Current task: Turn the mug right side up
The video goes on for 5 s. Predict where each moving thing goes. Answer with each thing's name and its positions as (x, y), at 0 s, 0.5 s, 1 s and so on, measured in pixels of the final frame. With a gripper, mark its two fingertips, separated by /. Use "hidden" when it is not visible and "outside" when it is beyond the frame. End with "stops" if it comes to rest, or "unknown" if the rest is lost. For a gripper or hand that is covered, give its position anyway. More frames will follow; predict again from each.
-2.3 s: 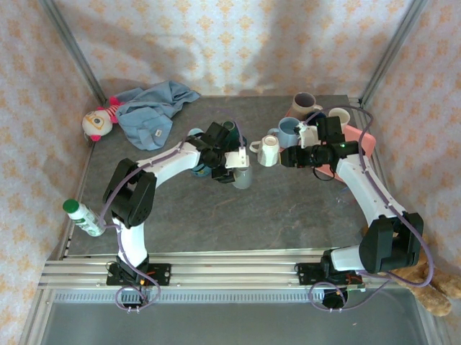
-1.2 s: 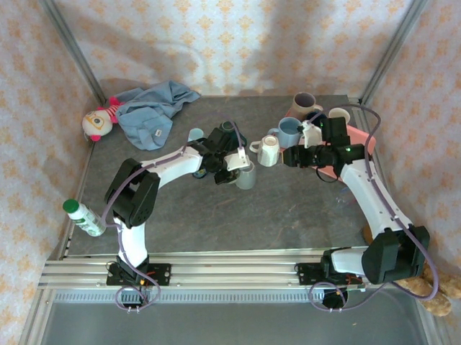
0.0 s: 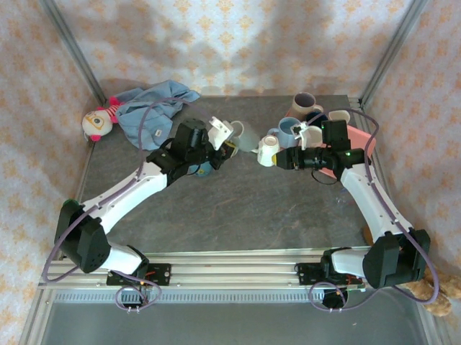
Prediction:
gray mug: (244, 137) (246, 116) (248, 98) (251, 94) (250, 90) (249, 86) (250, 84) (251, 83) (250, 80) (245, 75) (244, 76)
robot's left gripper: (232, 145)/(234, 146) (231, 121)/(233, 122) (238, 109)/(239, 110) (242, 108)/(244, 110) (243, 104)/(244, 105) (240, 101)/(242, 103) (241, 99)/(242, 101) (242, 98)/(243, 100) (243, 95)/(244, 96) stops
robot's right gripper: (273, 159)/(279, 157) (268, 152)/(272, 149) (264, 137)/(267, 133) (251, 132)/(252, 126) (250, 124)/(252, 118) (255, 120)/(256, 114) (255, 117)/(256, 112) (252, 114)/(252, 108) (252, 105)/(252, 102) (251, 96)/(251, 95) (251, 96)/(251, 96)

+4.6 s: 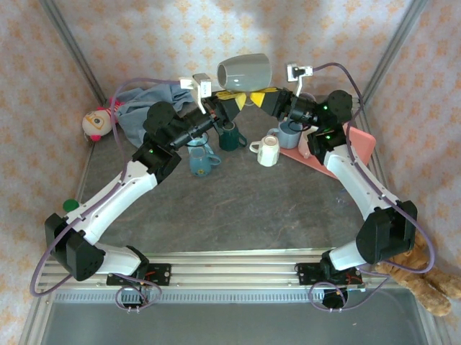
gray mug: (244, 74) (243, 76) (246, 80) (272, 83) (294, 101) (313, 115) (331, 124) (338, 131) (336, 136) (332, 142) (332, 142)
robot's left gripper: (241, 93)/(242, 94) (239, 93)/(243, 96) (235, 99)/(245, 106) (227, 103)/(239, 109) (226, 110)/(238, 118) (226, 119)/(238, 128) (227, 126)/(238, 135) (227, 130)/(238, 140) (227, 136)/(237, 145) (227, 139)/(238, 148) (228, 140)/(238, 149)
robot's right gripper: (251, 96)/(251, 95) (252, 98)/(252, 97) (256, 99)/(256, 99) (279, 101)/(279, 101) (300, 118)/(301, 118) (318, 130)/(319, 130) (339, 138)/(339, 138) (344, 140)/(345, 140) (340, 146)/(341, 146) (336, 149)/(337, 149) (333, 146)/(338, 146)

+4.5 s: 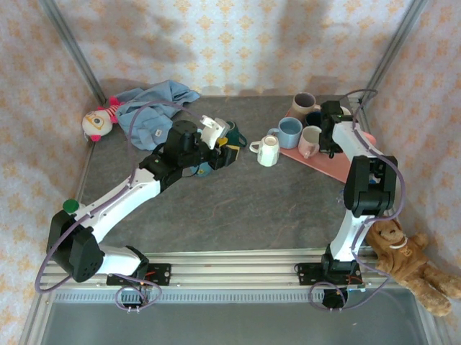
robot's left gripper: (227, 139)/(238, 148) (228, 140)/(238, 149) (225, 140)/(236, 148) (212, 145)/(226, 151) (225, 146)/(236, 156) (251, 143)/(253, 155) (253, 140)/(253, 152) (258, 137)/(257, 149) (258, 146)/(258, 153) (261, 158)/(260, 161) (257, 159)/(258, 162)
robot's right gripper: (336, 149)/(337, 149) (333, 146)/(338, 146) (335, 138)/(347, 139) (293, 146)/(305, 144) (282, 140)/(292, 140) (297, 140)/(307, 144) (297, 144)/(306, 149) (298, 146)/(306, 151) (300, 147)/(309, 152) (304, 146)/(312, 151) (305, 148)/(314, 153)

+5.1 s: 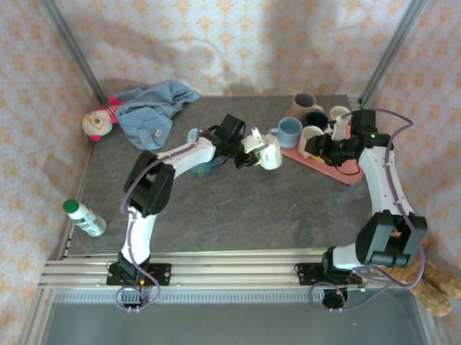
white faceted mug: (269, 152) (264, 134) (259, 115) (258, 138) (253, 166) (250, 171) (250, 172) (250, 171) (250, 171) (252, 171) (255, 155)
robot's left gripper: (257, 157)/(258, 159) (254, 132)/(256, 134) (251, 118)/(253, 119) (247, 149)/(249, 151) (239, 176)/(241, 178) (239, 178)/(241, 181) (239, 181)/(241, 184) (239, 176)/(244, 181) (241, 173)/(245, 177) (242, 177)/(244, 179) (244, 175)/(246, 177)
robot's right gripper: (304, 149)/(312, 155) (299, 144)/(305, 148) (291, 141)/(295, 144) (291, 145)/(296, 148) (303, 145)/(310, 150) (304, 145)/(311, 151) (305, 145)/(312, 151) stops

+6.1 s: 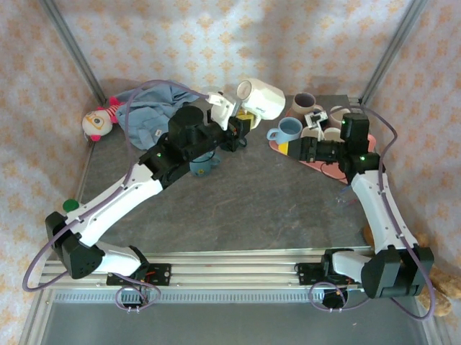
white faceted mug: (261, 100) (262, 95) (259, 89) (258, 84) (256, 81) (254, 80) (260, 87) (285, 99) (321, 111) (357, 123) (362, 125)
robot's left gripper: (249, 113)/(251, 115) (251, 110)/(253, 112) (249, 107)/(252, 108) (250, 100)/(252, 101) (250, 99)/(252, 101) (248, 97)/(251, 99) (235, 97)/(246, 103) (228, 105)/(241, 112) (237, 122)/(248, 131) (240, 132)/(250, 141) (239, 140)/(249, 149)
robot's right gripper: (279, 148)/(282, 147) (265, 134)/(266, 129) (260, 119)/(260, 115) (261, 111)/(259, 107) (258, 109)/(256, 106) (256, 103)/(256, 103) (259, 107)/(260, 107) (296, 122)/(297, 123) (328, 139)/(330, 139) (357, 147)/(359, 147) (364, 142)/(366, 142)

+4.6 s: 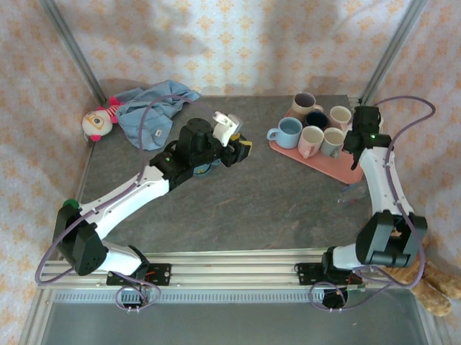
blue mug with yellow flower: (202, 163) (202, 163) (202, 163) (202, 163) (202, 163) (202, 163) hidden hidden hidden (190, 161) (189, 162)
robot's left gripper: (240, 134)/(250, 143) (239, 140)/(250, 149) (241, 144)/(251, 153) (241, 145)/(251, 154) (238, 141)/(249, 149) (209, 141)/(222, 142) (194, 157)/(207, 154) (217, 163)/(223, 158) (202, 165)/(207, 160) (175, 163)/(182, 157) (193, 164)/(201, 155)
robot's right gripper: (361, 146)/(363, 147) (362, 142)/(364, 142) (359, 139)/(361, 139) (357, 139)/(363, 140) (363, 131)/(374, 134) (292, 137)/(305, 134) (258, 142)/(268, 138) (262, 147)/(273, 144) stops

